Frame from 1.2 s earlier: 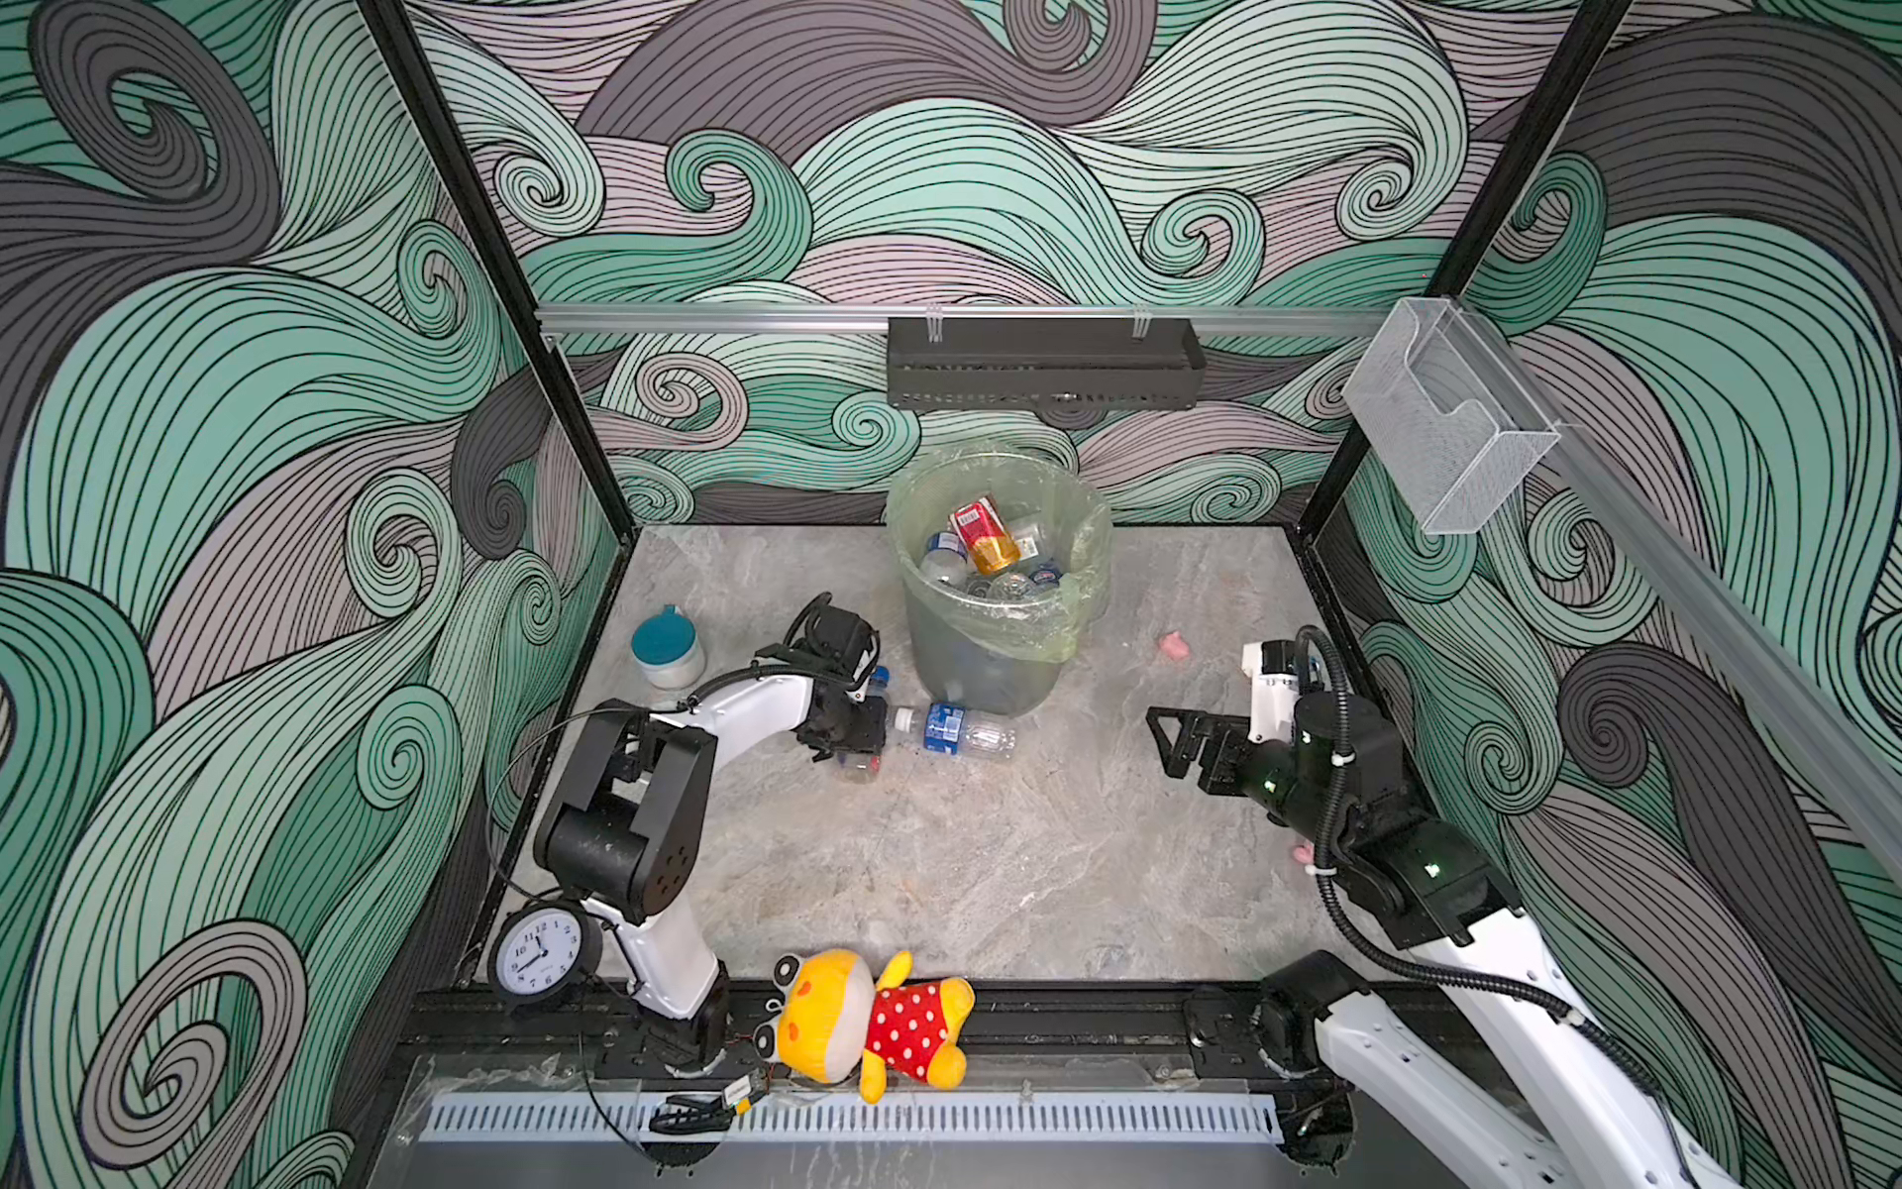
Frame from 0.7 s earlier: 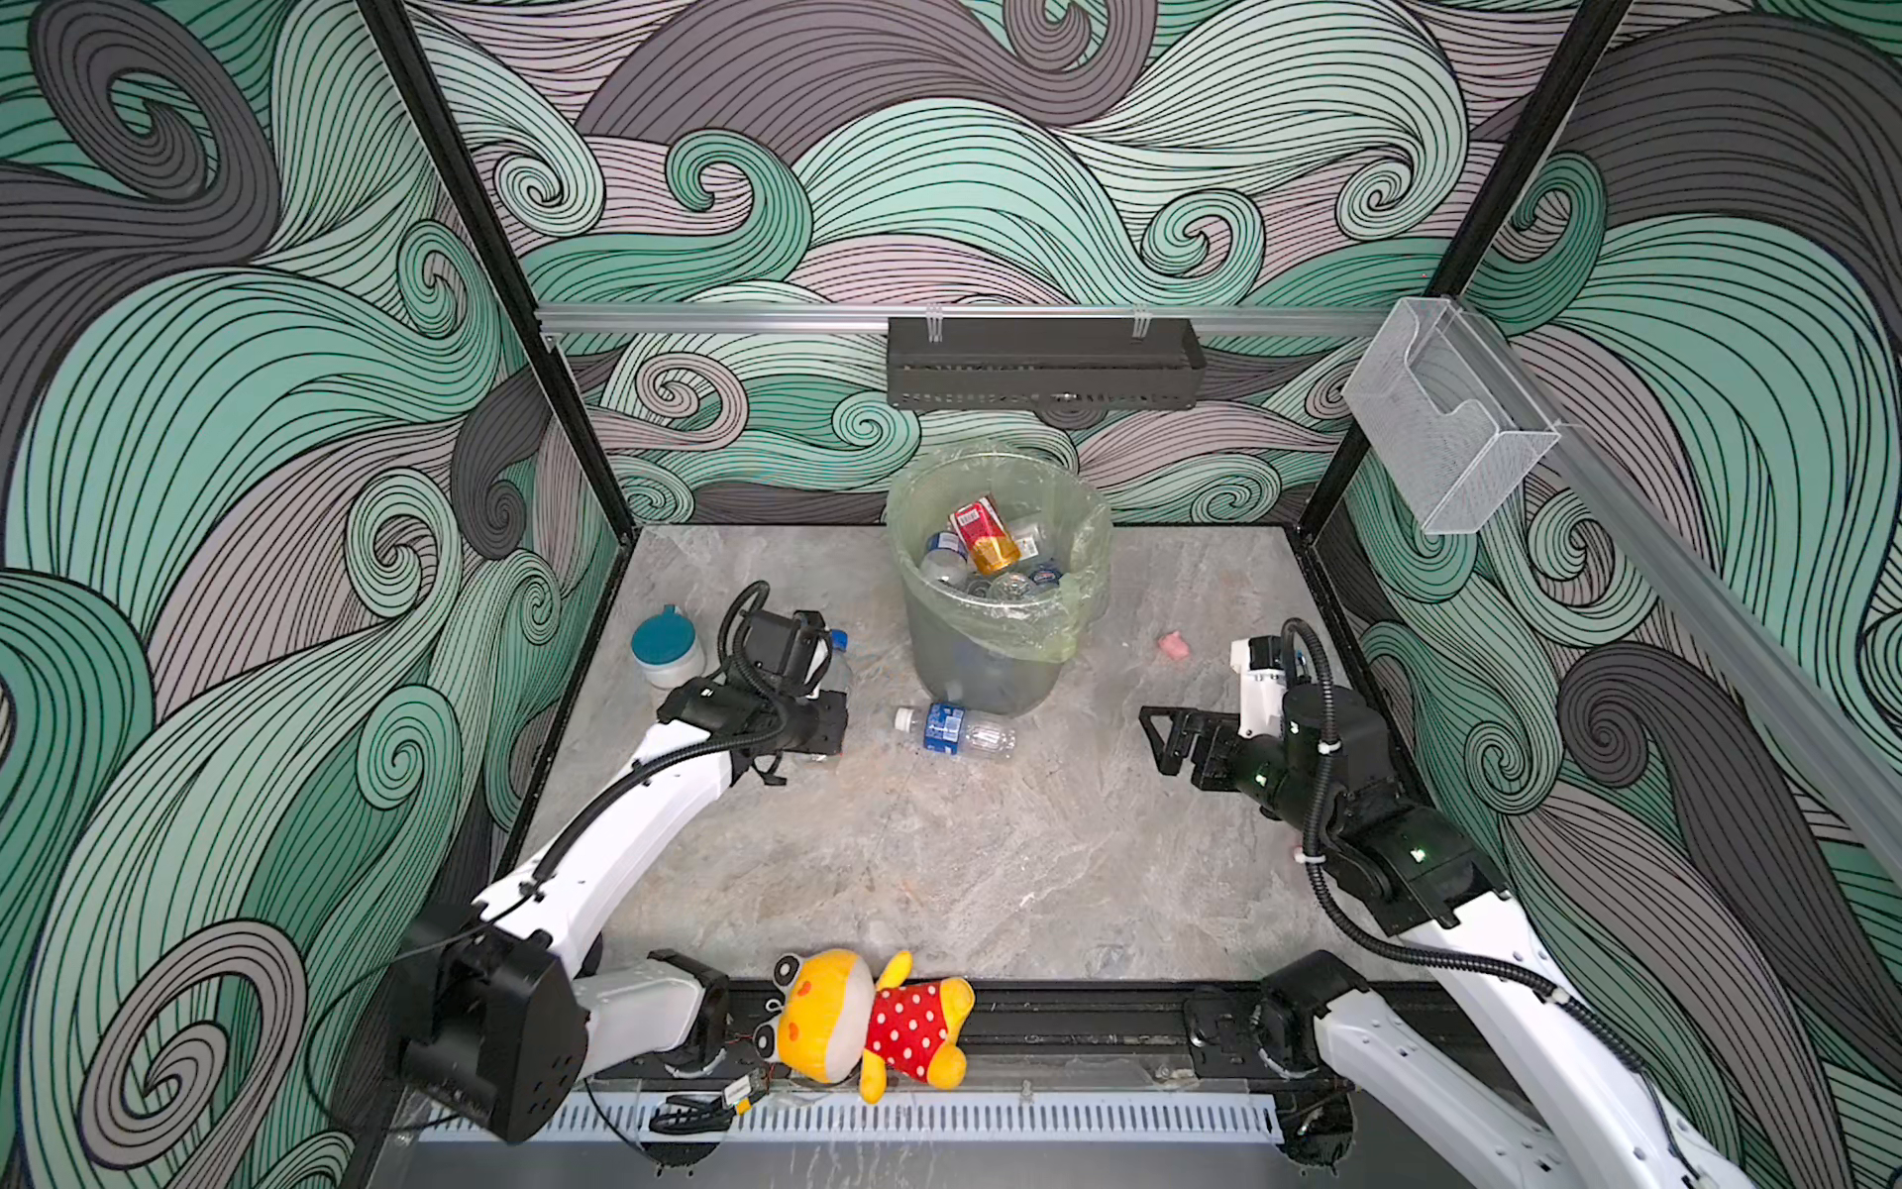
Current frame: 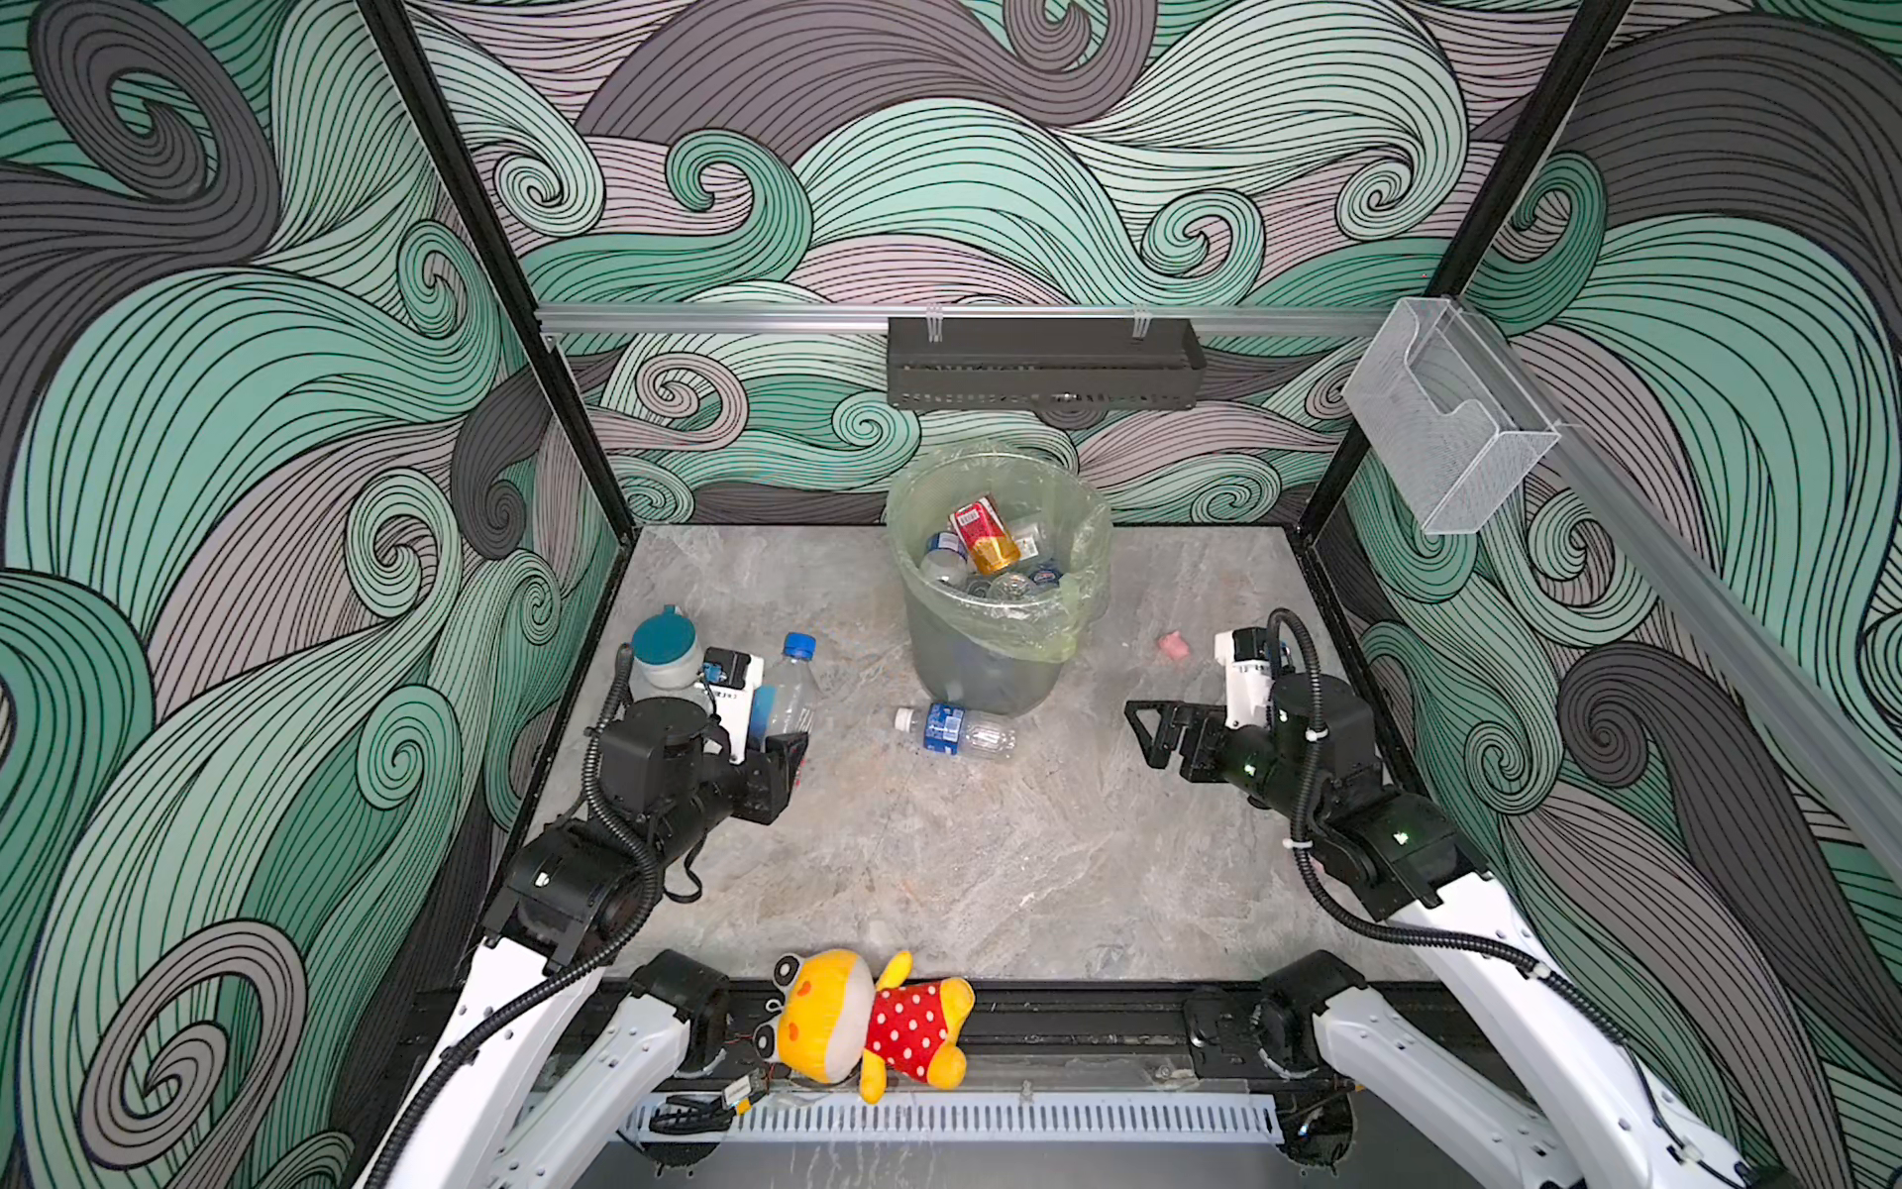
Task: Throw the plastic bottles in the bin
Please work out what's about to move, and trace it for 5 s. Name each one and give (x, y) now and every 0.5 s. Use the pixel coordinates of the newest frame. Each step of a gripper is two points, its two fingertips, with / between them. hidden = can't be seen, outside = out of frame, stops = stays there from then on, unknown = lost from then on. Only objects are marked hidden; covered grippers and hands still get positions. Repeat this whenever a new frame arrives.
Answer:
clear bottle with blue cap: (782, 710) (908, 525) (1040, 561) stops
left gripper: (782, 803)/(802, 740) (893, 597)/(916, 543) (932, 608)/(951, 555) (835, 712)/(856, 647) (804, 767)/(811, 703) (784, 792)/(787, 721) (774, 809)/(777, 737) stops
right gripper: (1150, 764)/(1126, 704) (1144, 764)/(1120, 704) (1139, 770)/(1110, 712) (1111, 786)/(1070, 732) (1050, 793)/(1009, 745) (994, 784)/(958, 745) (975, 791)/(934, 758) (962, 791)/(923, 761) (956, 792)/(918, 762) (952, 793)/(913, 764) (968, 803)/(927, 769)

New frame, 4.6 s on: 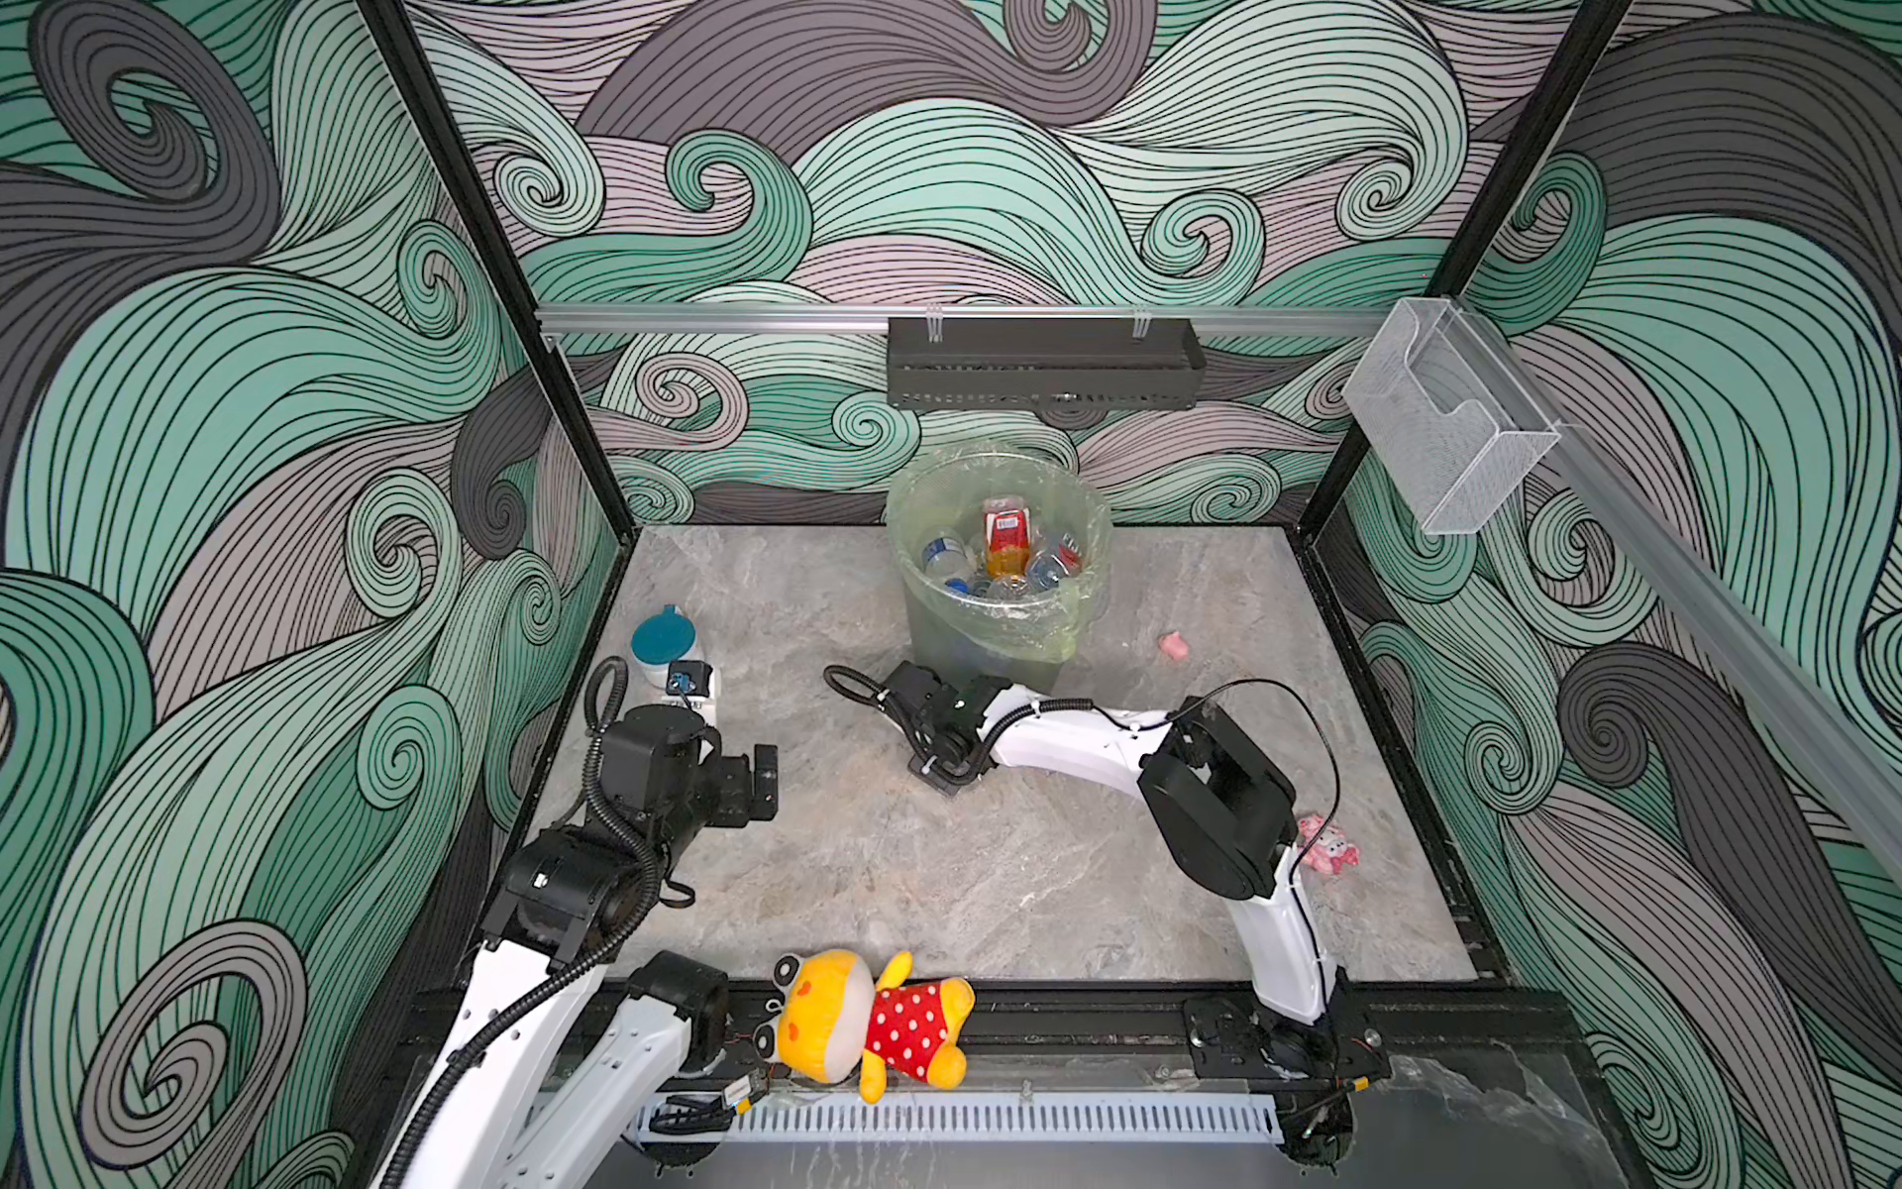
blue-label bottle with white cap: (945, 749) (954, 755) (981, 755) (1001, 656) (1021, 558) (1027, 484) (976, 509) stops
left gripper: (773, 817)/(776, 746) (770, 814)/(773, 743) (779, 797)/(779, 728) (780, 792)/(780, 722) (781, 788)/(781, 716) (781, 784)/(781, 710) (776, 782)/(776, 708) (773, 767)/(773, 706) (769, 749)/(769, 701) (768, 736)/(764, 686) (772, 732)/(767, 683)
right gripper: (951, 794)/(912, 764) (972, 806)/(930, 770) (1025, 826)/(981, 779) (1032, 740)/(991, 686) (1038, 654)/(1002, 594) (1053, 592)/(1021, 525) (1102, 626)/(1071, 551) (1156, 687)/(1144, 626) (1196, 738)/(1202, 694) (1180, 731)/(1186, 686) (1180, 728)/(1186, 683)

